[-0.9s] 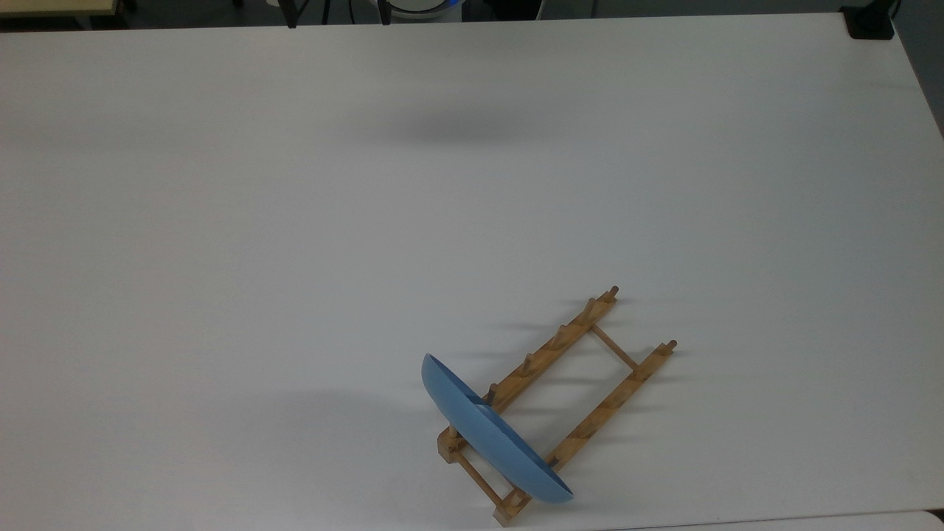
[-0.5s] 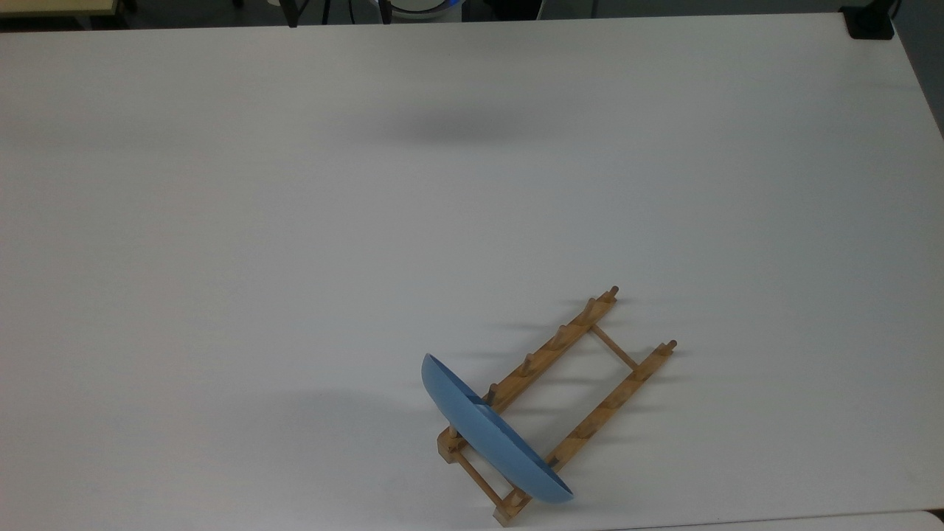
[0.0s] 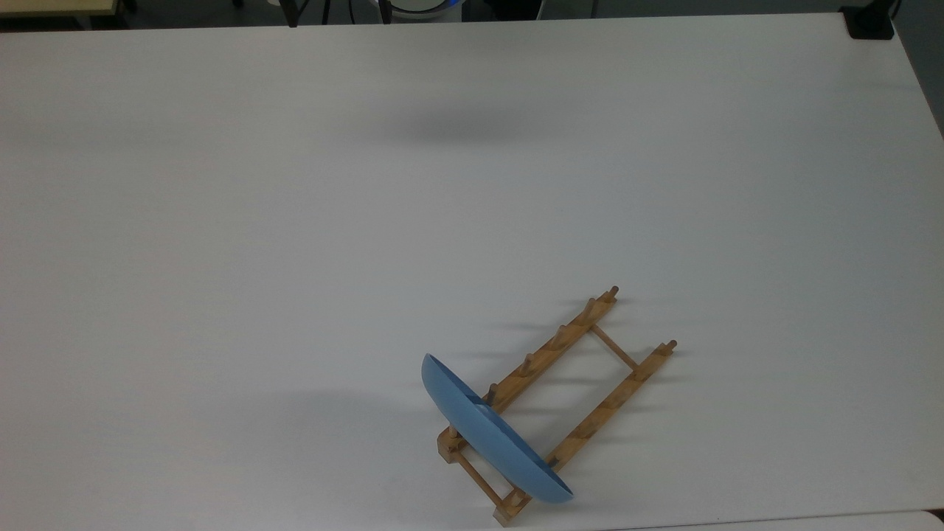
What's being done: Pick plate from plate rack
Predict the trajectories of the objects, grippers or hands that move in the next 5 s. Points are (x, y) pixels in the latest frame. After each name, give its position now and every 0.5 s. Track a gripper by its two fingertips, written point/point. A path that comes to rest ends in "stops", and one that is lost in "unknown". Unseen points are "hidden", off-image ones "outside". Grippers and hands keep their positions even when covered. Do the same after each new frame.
blue plate: (497, 428) (497, 428) (497, 428) (497, 428) (497, 428) (497, 428) (497, 428) (497, 428) (504, 441) (534, 435) (514, 376)
wooden plate rack: (556, 403) (556, 403) (556, 403) (556, 403) (556, 403) (556, 403) (556, 403) (556, 403) (556, 403) (584, 401) (590, 397)
gripper: (298, 23)/(383, 20) (297, 22)/(383, 20) (297, 25)/(383, 18) (276, 43)/(360, 25) (231, 126)/(326, 116) (265, 234)/(361, 238) (354, 323)/(444, 326) (405, 363)/(490, 362) (425, 389)/(470, 389) (440, 392)/(450, 392) (409, 343)/(417, 343)

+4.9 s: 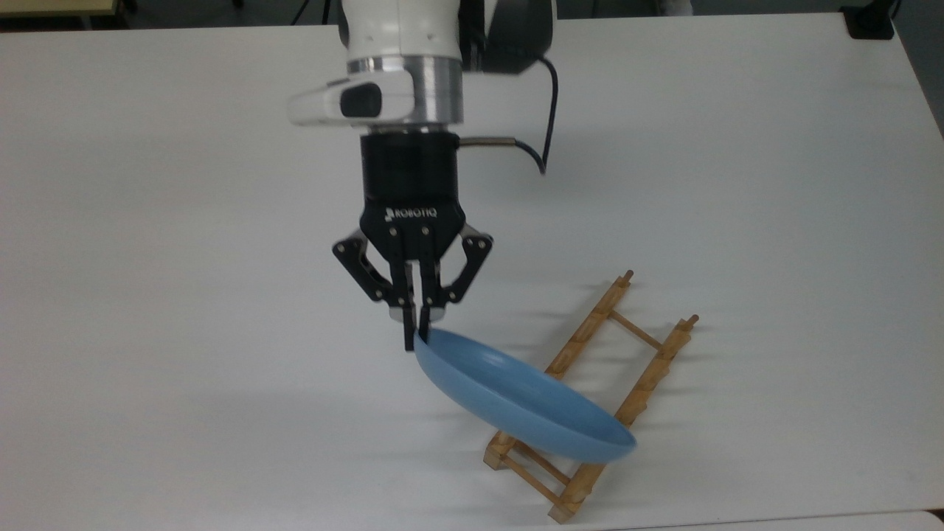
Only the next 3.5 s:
blue plate: (524, 397) (452, 239) (400, 150) (385, 174) (380, 193) stops
gripper: (415, 355)/(424, 355) (360, 222)/(368, 222) (308, 132)/(315, 131) (315, 194)/(320, 193) (304, 197)/(324, 192) (264, 180)/(330, 174) (297, 27)/(375, 30) (323, 3)/(408, 4)

